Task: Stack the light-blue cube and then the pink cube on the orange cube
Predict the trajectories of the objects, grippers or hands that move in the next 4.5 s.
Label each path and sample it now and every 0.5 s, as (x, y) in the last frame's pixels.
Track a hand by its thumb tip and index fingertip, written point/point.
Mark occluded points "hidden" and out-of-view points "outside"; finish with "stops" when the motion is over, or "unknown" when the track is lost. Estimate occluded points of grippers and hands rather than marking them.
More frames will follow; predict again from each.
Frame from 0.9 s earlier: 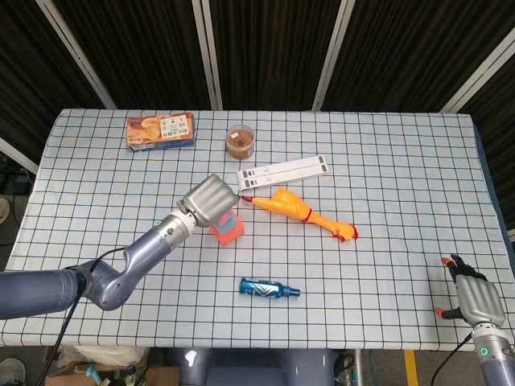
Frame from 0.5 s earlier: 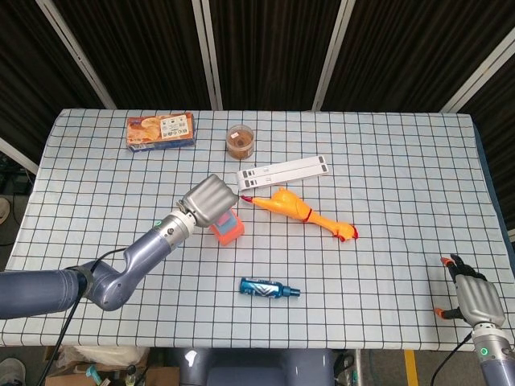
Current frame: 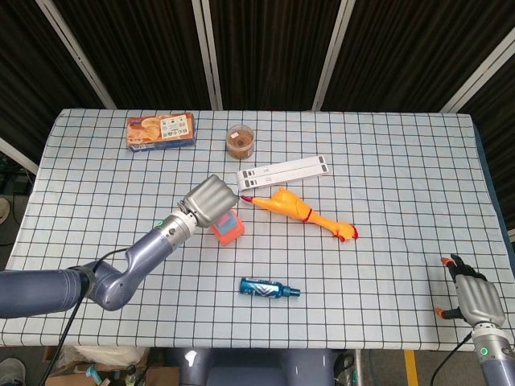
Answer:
left robot hand: (216, 220)/(230, 208) (214, 221)/(235, 200) (206, 218)/(228, 194) (200, 217)/(222, 193) (201, 221)/(220, 198) (203, 221)/(221, 199) (206, 223)/(224, 201) (203, 222)/(222, 199) (169, 211)/(190, 182) (131, 232)/(153, 188)

